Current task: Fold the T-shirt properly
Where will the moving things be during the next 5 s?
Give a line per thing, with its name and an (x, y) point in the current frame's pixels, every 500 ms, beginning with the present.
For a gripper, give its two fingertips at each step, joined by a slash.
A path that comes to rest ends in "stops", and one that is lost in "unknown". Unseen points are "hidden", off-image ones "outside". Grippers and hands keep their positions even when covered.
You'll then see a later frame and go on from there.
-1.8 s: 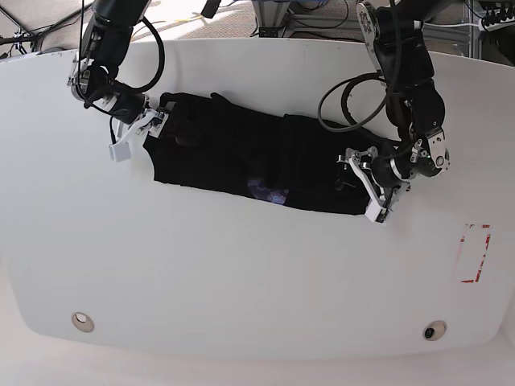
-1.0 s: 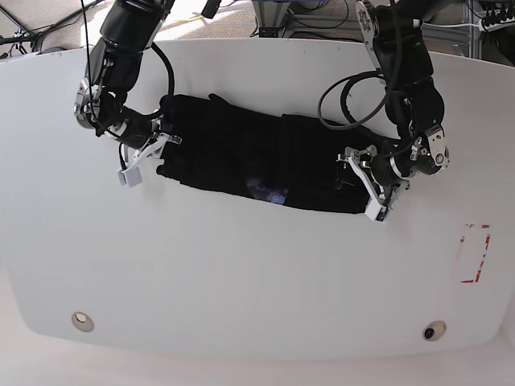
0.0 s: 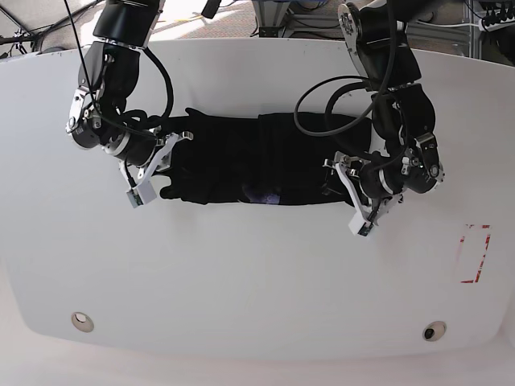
black T-shirt: (265, 159) (270, 164) (283, 168) (297, 171) (304, 173) (303, 174) (300, 175) (297, 176) (302, 174) (305, 168) (304, 166)
robot's left gripper: (344, 203)/(321, 193) (386, 175)/(364, 162) (361, 168)/(339, 157) (352, 169)/(331, 158) (351, 169)/(330, 158) (348, 169)/(327, 159) (374, 179)/(361, 174) (406, 185)/(392, 181) (397, 180)/(383, 176) (370, 193)/(356, 183) (309, 188)/(295, 175)
robot's right gripper: (192, 177)/(190, 178) (198, 185)/(196, 186) (236, 177)/(234, 178) (282, 194)/(280, 196) (323, 191)/(321, 192) (351, 192)/(327, 208) (345, 200)/(318, 221) (277, 214)/(269, 218) (284, 213)/(279, 216) (289, 210)/(283, 212) (280, 230)/(273, 233)

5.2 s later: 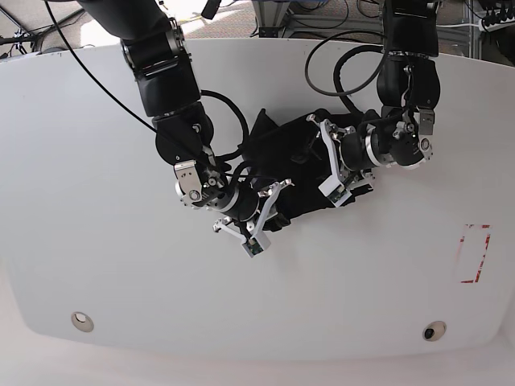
black T-shirt: (304, 166) (302, 168) (308, 178) (323, 183) (323, 183) (323, 183) (362, 178) (460, 166) (503, 145) (505, 142) (505, 142)
robot's left gripper: (306, 176)/(293, 163) (327, 165)/(315, 155) (347, 201)/(335, 191) (361, 231)/(348, 220) (354, 230)/(335, 217) (326, 210)/(296, 195) (346, 199)/(319, 190) (470, 180)/(445, 172) outside/(504, 145) (501, 200)/(478, 190) (409, 165)/(383, 155)
robot's right gripper: (284, 227)/(277, 230) (268, 209)/(262, 211) (263, 175)/(257, 178) (309, 143)/(304, 147) (262, 178)/(256, 181) (222, 176)/(215, 178) (213, 175)/(207, 177) (209, 168)/(203, 170) (209, 166)/(203, 168) (190, 173)/(183, 175) (165, 134)/(157, 136)

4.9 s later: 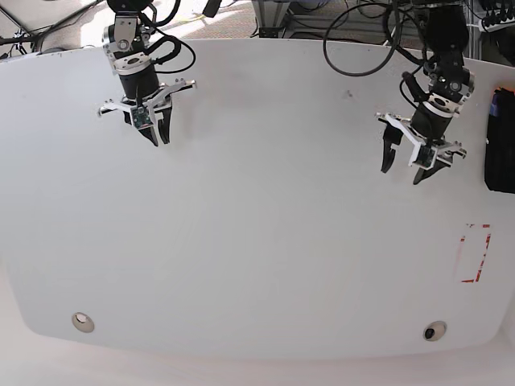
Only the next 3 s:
robot's left gripper: (417, 182)/(391, 171) (392, 90)/(364, 79) outside outside outside (387, 5)/(366, 3) unknown
robot's right gripper: (166, 146)/(159, 147) (167, 73)/(160, 75) outside outside outside outside unknown

